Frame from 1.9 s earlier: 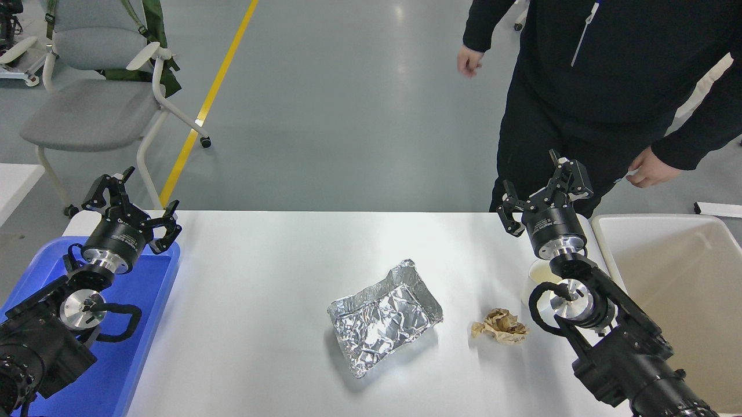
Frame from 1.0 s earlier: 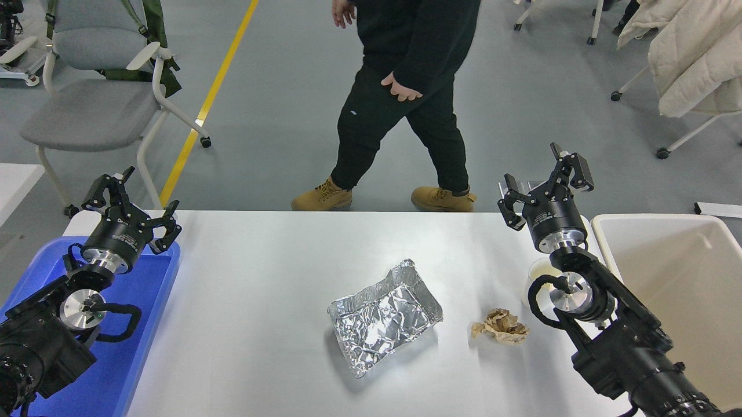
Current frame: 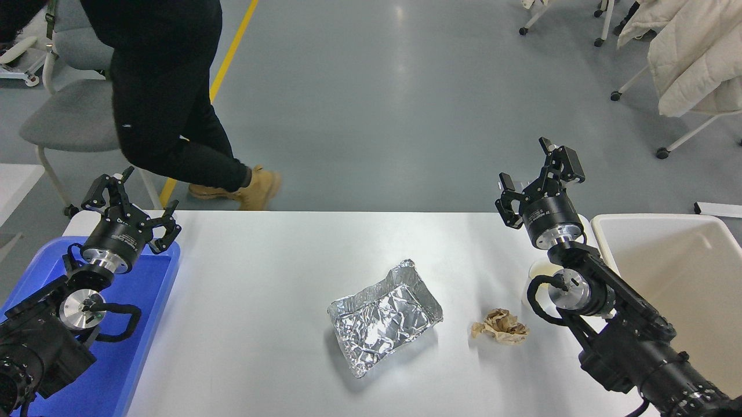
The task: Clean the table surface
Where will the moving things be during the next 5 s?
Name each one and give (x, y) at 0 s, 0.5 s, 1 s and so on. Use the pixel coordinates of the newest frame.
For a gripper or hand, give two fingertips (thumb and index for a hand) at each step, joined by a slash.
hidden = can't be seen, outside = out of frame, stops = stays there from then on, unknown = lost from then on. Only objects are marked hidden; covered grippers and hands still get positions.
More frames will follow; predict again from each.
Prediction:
human hand on the right: outside outside outside outside outside outside (23, 88)/(14, 100) (23, 38)/(18, 48) (18, 16)/(6, 24) (11, 12)/(2, 22) (10, 16)/(8, 28)
robot's right gripper: (544, 137)/(507, 169) (546, 134)/(516, 170) (508, 152)/(509, 190) (556, 210)/(577, 242) (588, 268)/(618, 297) (582, 271)/(613, 300) (563, 270)/(593, 297) (547, 271)/(577, 298) (538, 276)/(564, 296) (541, 288)/(541, 288) (544, 287)/(544, 287)

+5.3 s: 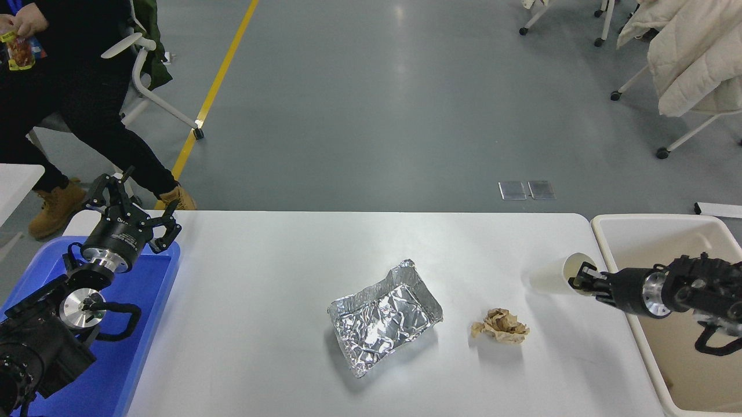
white paper cup: (562, 276) (653, 242) (720, 216) (733, 220) (728, 252) (717, 277) (710, 286) hidden hidden hidden hidden
human hand on the left: (14, 23)/(12, 32) (19, 42)/(18, 52) (12, 53)/(12, 63) (6, 57)/(4, 67) (8, 67)/(6, 76) outside outside outside outside outside outside
human hand on the right: (15, 23)/(17, 36) (20, 38)/(22, 50) (13, 47)/(18, 59) (8, 55)/(13, 68) (9, 69)/(15, 82) (3, 71)/(10, 84) (4, 70)/(4, 86) (6, 66)/(0, 81) (7, 44)/(1, 52) (2, 65)/(0, 73) (5, 60)/(0, 72)
robot's right gripper: (569, 281)/(569, 281) (668, 248)/(668, 248) outside outside outside (730, 281)/(730, 281) (701, 273)/(738, 310) (708, 269)/outside outside outside (701, 163)/(663, 201)

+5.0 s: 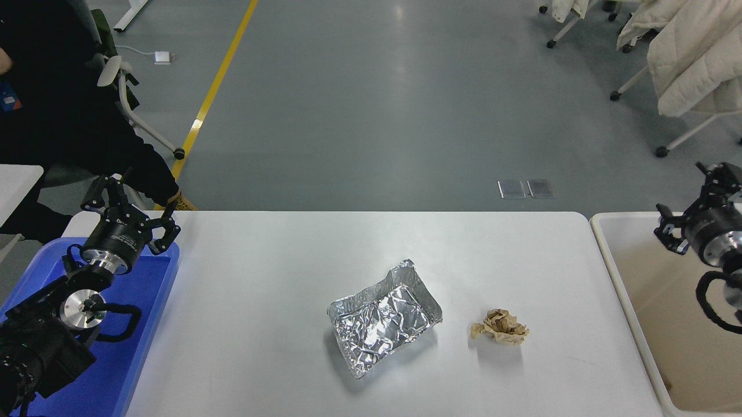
human hand on the right: (5, 60)/(0, 72) (5, 60)/(0, 72) (8, 66)/(0, 80) (8, 59)/(0, 71) (7, 51)/(0, 62) outside outside (8, 34)/(0, 45) outside (4, 32)/(0, 43) (5, 82)/(2, 96)
robot's right gripper: (709, 164)/(671, 203) (613, 163)/(569, 192) (549, 181)/(511, 211) (527, 182)/(502, 216) (552, 184)/(523, 216) (565, 176)/(541, 212) (519, 248)/(537, 278) (502, 315)/(531, 354) (443, 313)/(464, 362) (409, 304)/(425, 351) (394, 314)/(413, 358)

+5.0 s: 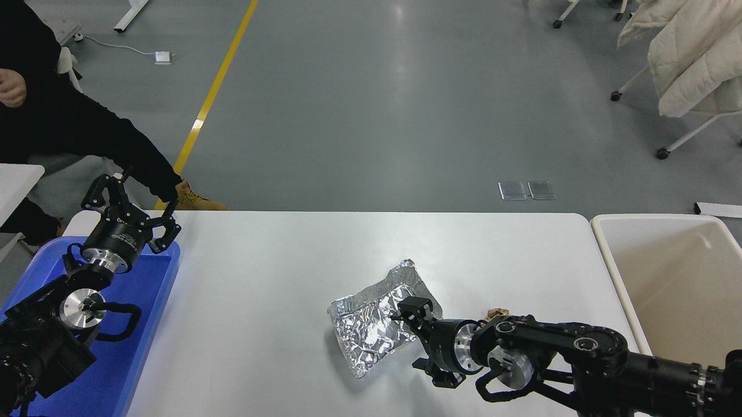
aluminum foil tray: (385, 317) (385, 317) (371, 311) (367, 307) (383, 306) (443, 291) (530, 256) (621, 227) (686, 212) (706, 233) (712, 273)
human hand on the left: outside outside outside outside (5, 90)/(7, 112) outside outside (7, 121)/(9, 134) (6, 129)/(10, 142) (8, 132)/(11, 144) (8, 124)/(12, 140)
human hand on the right: (5, 83)/(2, 97) (19, 105)/(18, 115) (30, 110)/(30, 121) (31, 114)/(33, 124) (29, 114)/(31, 126) (21, 117)/(27, 131) (21, 125)/(31, 139) (13, 112)/(15, 126) (8, 116)/(11, 126) (13, 110)/(14, 123) (12, 105)/(11, 119)
robot's right gripper: (393, 314)/(412, 358) (381, 312)/(399, 352) (381, 330)/(383, 333) (385, 336)/(385, 336) (394, 334)/(394, 334) (464, 313)/(464, 313) (551, 272)/(551, 272) (651, 238)/(651, 238) (737, 219)/(737, 219) outside outside

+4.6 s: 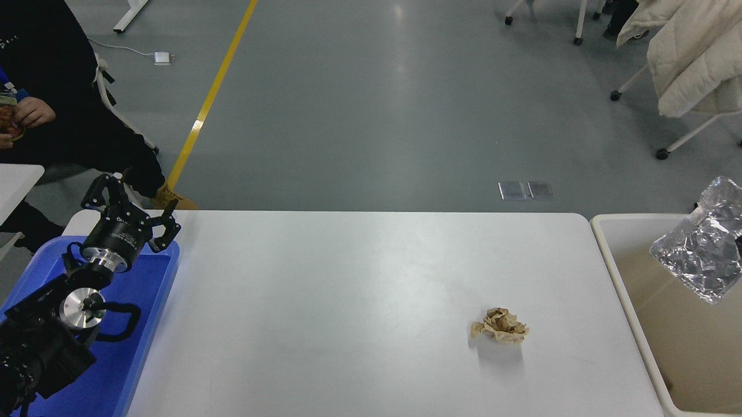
aluminum foil tray: (707, 242) (711, 286) (653, 345) hidden hidden hidden hidden hidden hidden hidden hidden
human hand on the right: (15, 109)/(16, 122) (11, 103)/(10, 118) (17, 110)/(24, 123) (22, 125)/(28, 133) (22, 126)/(27, 133) (22, 122)/(24, 131) (23, 125)/(28, 142) stops
robot's right gripper: outside outside (725, 291)/outside (726, 270)/outside (669, 189)/(659, 231) (587, 158)/(557, 194) (548, 162)/(511, 193) (544, 179)/(509, 209) (531, 186)/(525, 223) (557, 276)/(584, 307) (529, 311)/(558, 354)

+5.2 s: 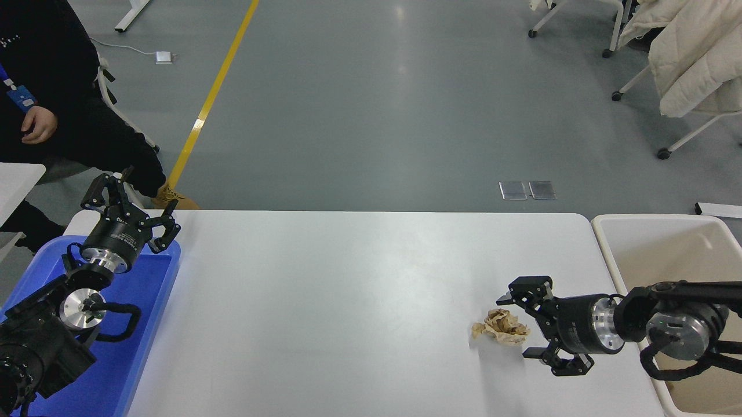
crumpled brown paper: (501, 327) (501, 327) (501, 327) (500, 326) (498, 323) (498, 324) (519, 324) (577, 312) (652, 252) (706, 214) (731, 216)
human hand on the right: (23, 127)/(23, 141) (35, 115)/(37, 126) (40, 115)/(41, 126) (45, 115)/(39, 127) (40, 114)/(33, 123) (33, 117)/(29, 124) (42, 117)/(38, 127) (42, 117)/(35, 129) stops
robot's right gripper: (502, 300)/(526, 347) (502, 306)/(520, 355) (502, 298)/(515, 347) (486, 296)/(498, 344) (490, 305)/(497, 330) (493, 323)/(493, 323) (511, 319)/(511, 319) (570, 313)/(570, 313) (639, 258)/(639, 258) (691, 213)/(691, 213) outside

